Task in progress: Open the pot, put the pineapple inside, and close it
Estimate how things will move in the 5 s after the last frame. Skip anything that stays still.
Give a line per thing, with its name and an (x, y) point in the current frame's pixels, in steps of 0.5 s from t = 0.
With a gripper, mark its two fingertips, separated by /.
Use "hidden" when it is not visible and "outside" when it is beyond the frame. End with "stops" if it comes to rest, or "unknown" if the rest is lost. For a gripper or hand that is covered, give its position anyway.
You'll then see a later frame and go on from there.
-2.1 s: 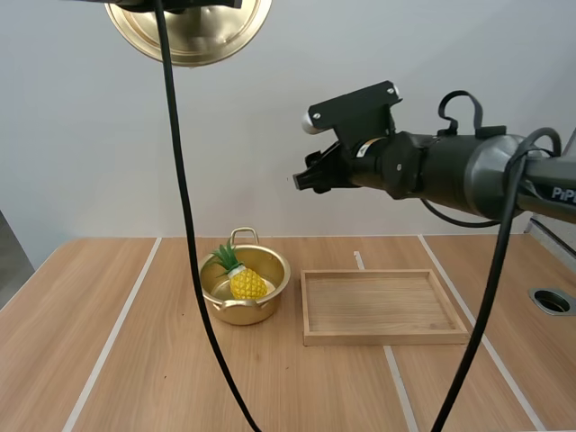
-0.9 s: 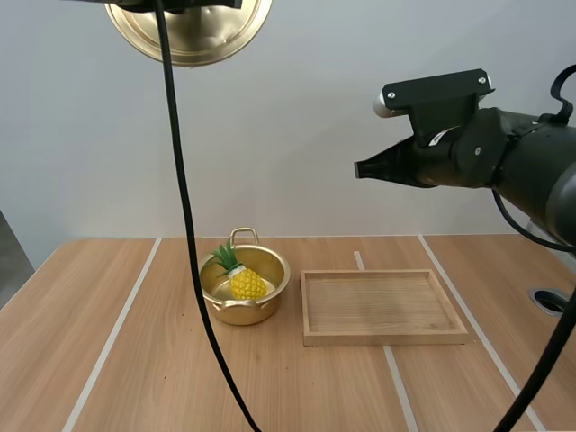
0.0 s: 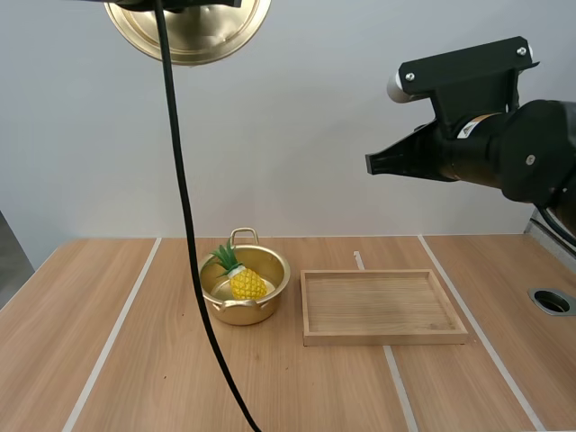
gold pot lid with black knob: (187, 0) (212, 62) (219, 101) (225, 156) (229, 202) (233, 222) (236, 242) (235, 260) (245, 267) stops
left gripper: (173, 0)/(178, 6) (203, 59)/(210, 69) (213, 92)/(221, 101) (221, 145)/(229, 153) (225, 191)/(234, 199) (227, 211)/(237, 219) (230, 230)/(240, 238) (229, 250)/(239, 258) (239, 257)/(249, 265) stops

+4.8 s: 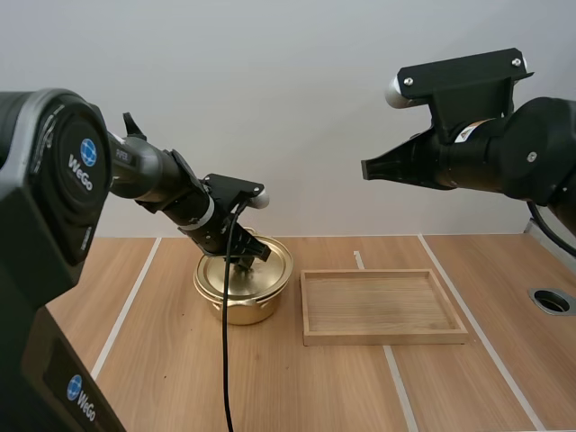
left gripper: (239, 258)/(249, 266) (235, 259)/(246, 267) (236, 261)/(247, 269) (237, 262)/(248, 270) (231, 256)/(255, 270) (228, 207)/(255, 231) (236, 96)/(238, 135) (193, 24)/(182, 63) (123, 75)/(125, 95) (103, 157)/(116, 164) (112, 216)/(125, 219)
right gripper: (417, 149)/(418, 158) (417, 149)/(418, 158) (417, 149)/(418, 158) (417, 149)/(418, 158) (417, 149)/(418, 158) (418, 143)/(419, 152) (422, 126)/(422, 135) (451, 71)/(450, 81) (480, 91)/(474, 98) (478, 160)/(468, 165) (463, 219)/(452, 222)

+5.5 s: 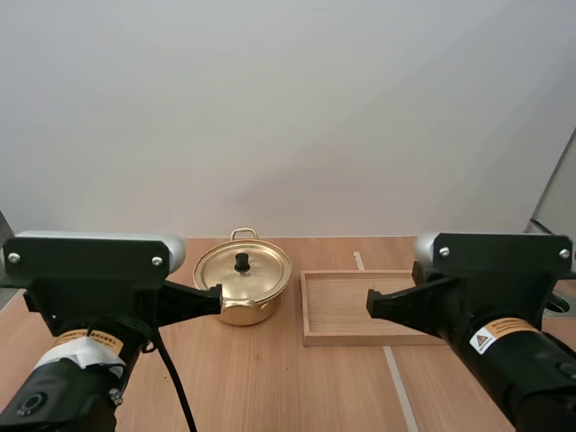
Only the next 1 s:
left gripper: (121, 274)/(135, 274) (135, 306)/(147, 306) (146, 328)/(157, 328)
right gripper: (447, 278)/(436, 279) (435, 311)/(425, 312) (429, 329)/(419, 330)

